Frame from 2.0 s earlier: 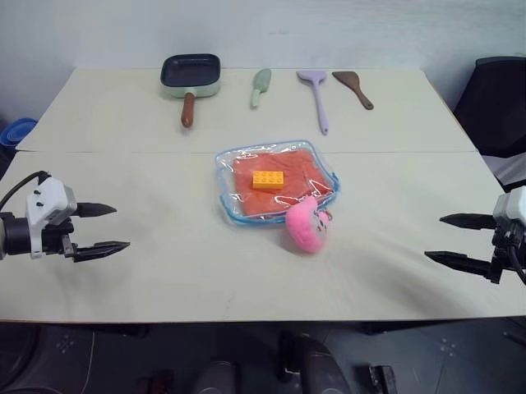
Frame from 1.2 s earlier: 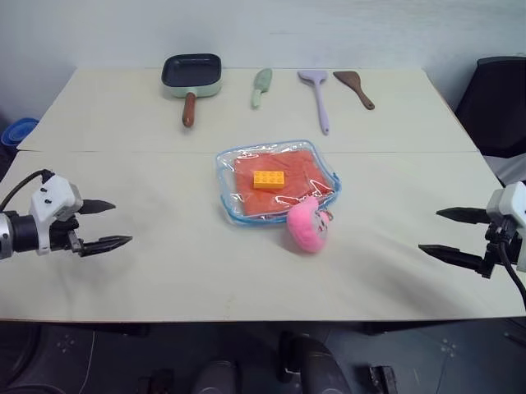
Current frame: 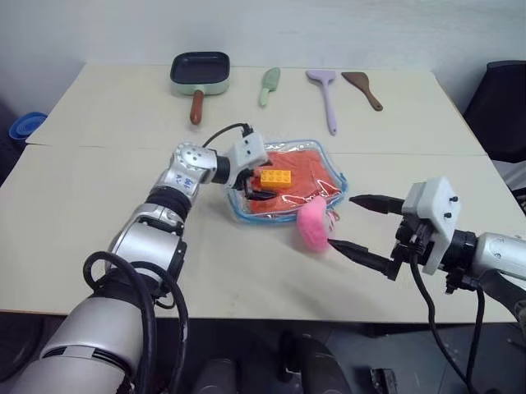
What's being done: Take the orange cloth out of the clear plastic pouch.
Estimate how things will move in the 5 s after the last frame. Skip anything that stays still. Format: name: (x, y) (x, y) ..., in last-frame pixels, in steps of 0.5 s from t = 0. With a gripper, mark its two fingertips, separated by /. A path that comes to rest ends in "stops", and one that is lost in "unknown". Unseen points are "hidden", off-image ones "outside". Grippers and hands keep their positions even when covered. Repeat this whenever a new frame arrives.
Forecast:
yellow toy brick: (275, 178) (279, 183) (192, 176) (116, 211) hidden (101, 218) stops
clear plastic pouch with blue trim: (285, 181) (284, 181) (274, 181) (280, 181) (281, 181) (281, 181) (270, 183) (251, 186) (244, 189) (247, 192) (250, 196)
orange cloth: (287, 181) (285, 181) (276, 181) (282, 181) (283, 181) (283, 181) (272, 182) (255, 185) (249, 188) (252, 191) (255, 194)
pink plush keychain toy: (315, 224) (312, 224) (305, 223) (310, 224) (311, 224) (311, 224) (308, 227) (301, 233) (299, 235) stops
left gripper: (273, 163)/(278, 195) (278, 174)/(283, 191) (194, 169)/(202, 185) (116, 199)/(142, 216) (205, 193)/(213, 229) (255, 194)/(251, 229) (242, 205)/(238, 225) (213, 213)/(211, 221) (213, 215)/(212, 221) (240, 211)/(242, 225) (266, 208)/(272, 228)
right gripper: (348, 199)/(327, 240) (355, 202)/(330, 241) (328, 207)/(312, 250) (314, 211)/(303, 252) (324, 207)/(313, 247) (335, 208)/(318, 251) (337, 218)/(321, 261) (338, 231)/(327, 275) (338, 235)/(329, 280) (340, 231)/(328, 275) (341, 227)/(328, 269)

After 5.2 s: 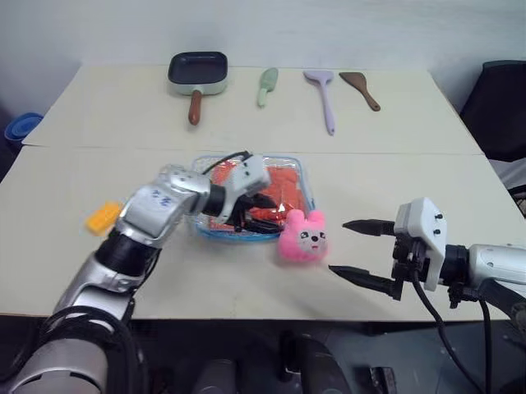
clear plastic pouch with blue trim: (251, 198) (251, 198) (252, 198) (251, 197) (247, 196) (243, 195) (243, 196) (255, 200) (264, 204) stops
orange cloth: (256, 195) (255, 196) (257, 196) (256, 195) (252, 194) (248, 194) (248, 194) (260, 199) (270, 203) stops
pink plush keychain toy: (302, 237) (303, 238) (306, 238) (291, 242) (264, 250) (261, 252) (251, 249) (197, 239) (161, 230) (174, 226) (177, 221)
left gripper: (277, 206)/(284, 230) (287, 224)/(293, 241) (294, 237)/(299, 247) (280, 246)/(284, 252) (252, 251)/(254, 257) (249, 255)/(251, 260) (239, 253)/(241, 258) (185, 242)/(186, 246) (150, 236)/(150, 239) (192, 224)/(189, 241) (226, 206)/(218, 238)
right gripper: (342, 225)/(328, 267) (344, 227)/(329, 269) (344, 229)/(328, 271) (346, 219)/(327, 260) (331, 205)/(317, 239) (302, 212)/(300, 230) (298, 221)/(299, 225) (311, 228)/(313, 231) (321, 232)/(323, 241) (325, 222)/(320, 250) (331, 211)/(318, 250)

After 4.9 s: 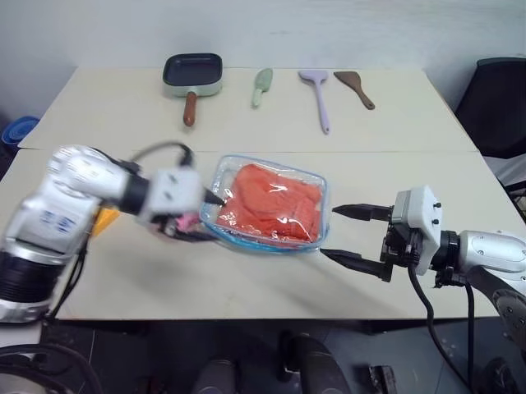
clear plastic pouch with blue trim: (266, 204) (272, 204) (276, 207) (283, 205) (286, 202) (287, 201) (288, 201) (295, 203) (310, 208) (311, 203) (291, 186)
orange cloth: (271, 204) (275, 204) (279, 207) (286, 205) (289, 202) (289, 202) (290, 202) (295, 219) (299, 255) (305, 274) (329, 283)
pink plush keychain toy: (176, 222) (180, 220) (180, 219) (193, 222) (203, 225) (203, 226) (204, 226) (208, 226) (211, 225) (216, 222) (228, 213)
left gripper: (226, 204)/(219, 239) (225, 211)/(215, 236) (231, 219)/(231, 228) (247, 219)/(250, 224) (256, 216)/(259, 221) (258, 216)/(261, 220) (259, 215)/(262, 220) (258, 210)/(261, 215) (261, 202)/(263, 207) (262, 196)/(264, 200) (246, 192)/(247, 196)
right gripper: (331, 210)/(319, 250) (330, 213)/(315, 252) (326, 222)/(311, 260) (309, 224)/(300, 250) (296, 219)/(285, 241) (291, 220)/(278, 240) (286, 225)/(279, 236) (292, 247)/(291, 253) (309, 287)/(308, 291) (325, 304)/(325, 308) (352, 311)/(352, 315)

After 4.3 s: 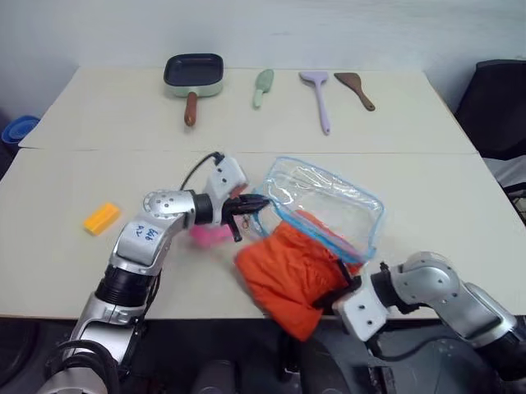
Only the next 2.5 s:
yellow toy brick: (101, 218) hidden hidden (73, 224) (82, 218) (86, 213)
clear plastic pouch with blue trim: (319, 210) (299, 193) (278, 175) (274, 181) (275, 186) (279, 181)
orange cloth: (296, 271) (320, 279) (344, 288) (352, 256) (395, 201) (406, 186)
pink plush keychain toy: (211, 225) (223, 217) (235, 208) (237, 205) (236, 199) (239, 192)
left gripper: (269, 198)/(270, 202) (252, 194)/(254, 198) (236, 190)/(237, 194) (234, 208)/(236, 212) (231, 214)/(233, 220) (230, 209)/(231, 216)
right gripper: (315, 301)/(314, 305) (341, 308)/(341, 313) (368, 316)/(368, 320) (384, 273)/(383, 277) (415, 211)/(413, 217) (401, 197)/(397, 208)

